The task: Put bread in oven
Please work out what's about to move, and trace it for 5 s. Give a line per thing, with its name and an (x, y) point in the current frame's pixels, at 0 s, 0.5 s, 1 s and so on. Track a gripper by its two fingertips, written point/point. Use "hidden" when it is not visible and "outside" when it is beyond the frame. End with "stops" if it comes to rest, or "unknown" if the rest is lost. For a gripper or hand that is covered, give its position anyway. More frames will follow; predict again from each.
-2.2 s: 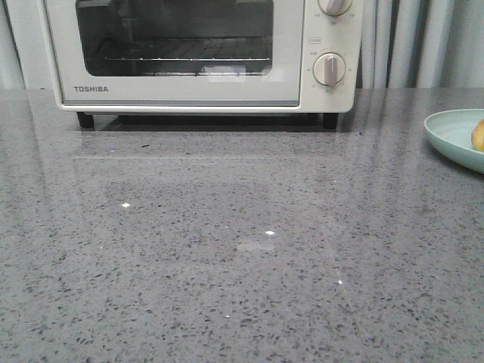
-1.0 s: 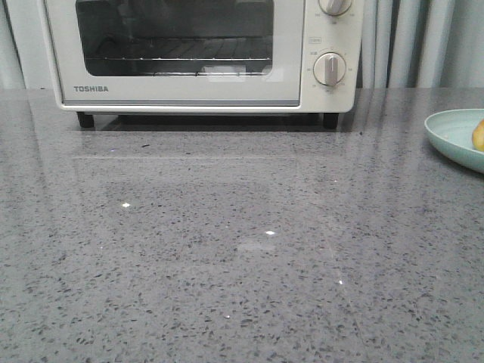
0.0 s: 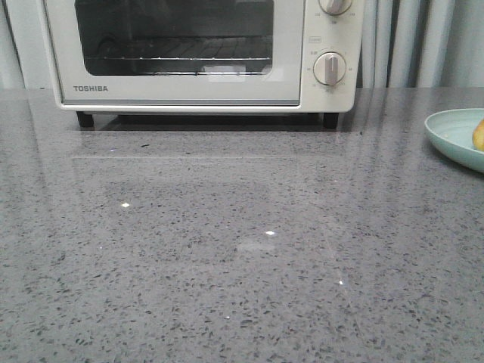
oven door with glass window: (175, 45) (175, 45) (175, 45) (175, 45) (175, 45) (175, 45) (175, 45) (173, 63) (164, 132) stops

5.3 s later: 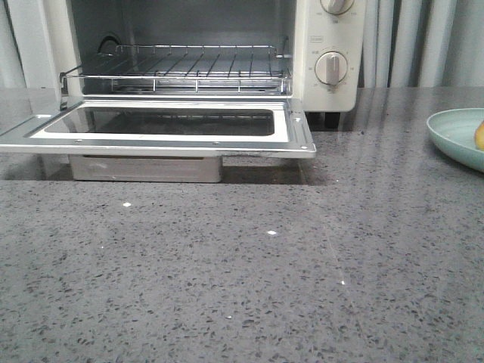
golden croissant bread: (479, 135) (479, 135) (479, 135) (480, 101) (458, 31) (385, 5) (242, 10) (203, 25) (194, 41) (192, 48) (195, 50)
right gripper: outside outside outside outside outside outside outside outside (180, 39)/(188, 25) (175, 42)/(189, 23) (165, 47)/(191, 20)

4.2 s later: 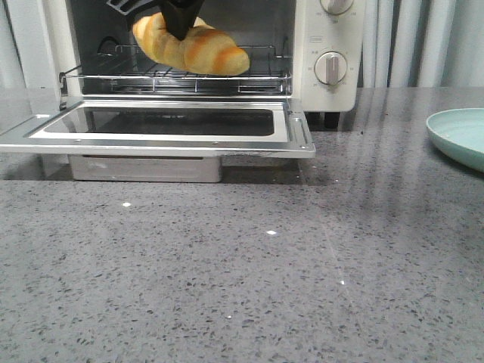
right gripper: (180, 39)/(188, 25) (171, 44)/(190, 22) (162, 49)/(192, 18) outside outside outside outside outside outside outside outside

